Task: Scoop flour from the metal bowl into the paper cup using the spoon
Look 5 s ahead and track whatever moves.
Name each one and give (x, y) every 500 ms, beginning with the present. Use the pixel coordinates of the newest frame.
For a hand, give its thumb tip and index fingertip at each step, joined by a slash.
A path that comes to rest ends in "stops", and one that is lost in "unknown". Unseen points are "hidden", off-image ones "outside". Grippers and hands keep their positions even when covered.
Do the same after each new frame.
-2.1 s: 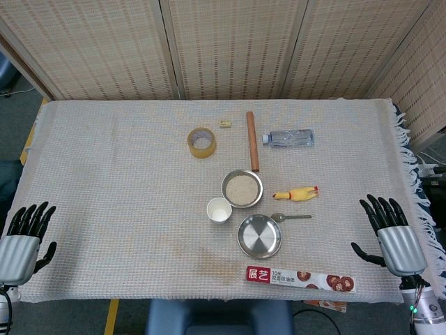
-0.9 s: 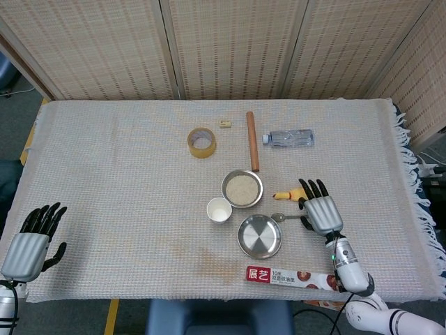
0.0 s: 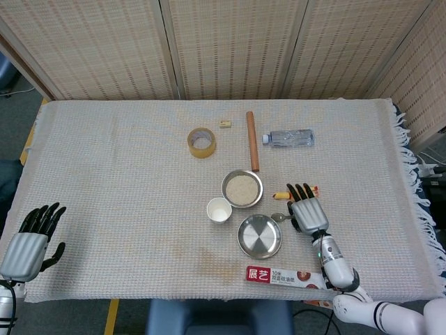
metal spoon: (291, 217) (291, 217) (291, 217) (291, 216) (293, 215) (295, 212) (297, 208) (293, 197) (275, 182) (264, 177) (258, 180)
yellow rubber chicken: (297, 194) (297, 194) (298, 195) (300, 197) (305, 214) stops
right robot hand: (293, 219)/(291, 212) (293, 219)/(290, 213) (293, 218)/(291, 213) (293, 218)/(291, 211) (296, 217)/(292, 209) (299, 215)/(295, 208) (300, 211)/(297, 205) (297, 200)/(295, 194) (278, 185)/(276, 178) (266, 180)/(263, 174) (258, 182)/(254, 177)

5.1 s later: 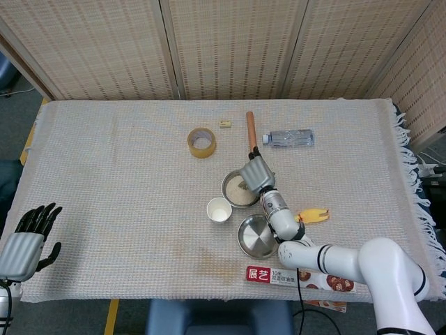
metal spoon: (256, 180) (254, 184) (254, 186) (254, 187) (250, 187) (237, 194) (232, 199) (231, 198) (231, 197) (230, 200) (236, 198)
right robot hand: (256, 183)/(252, 177) (255, 187)/(252, 181) (257, 189)/(255, 184) (257, 190)/(255, 184) (252, 191)/(251, 184) (240, 197)/(238, 191) (235, 202)/(233, 196) (233, 201)/(230, 195) (230, 201)/(226, 196) (229, 205)/(224, 198) (239, 202)/(232, 189)

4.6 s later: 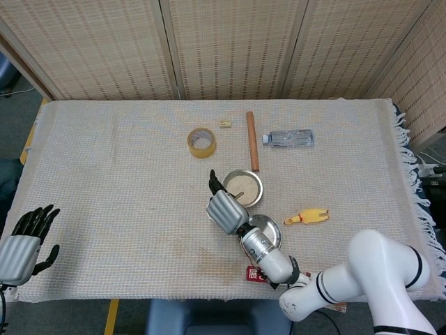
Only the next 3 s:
metal spoon: (229, 201) (238, 197) (262, 210) (268, 230) (265, 235) stops
left robot hand: (57, 246)/(59, 210) (56, 247)/(58, 211) (60, 248)/(63, 212) (64, 249)/(67, 213) (64, 250)/(68, 214) (63, 249)/(66, 214) (61, 248)/(64, 213)
right robot hand: (229, 206)/(224, 199) (242, 201)/(234, 186) (267, 213)/(263, 203) (274, 232)/(271, 225) (272, 238)/(262, 221) (315, 240)/(307, 208) (355, 241)/(353, 202)

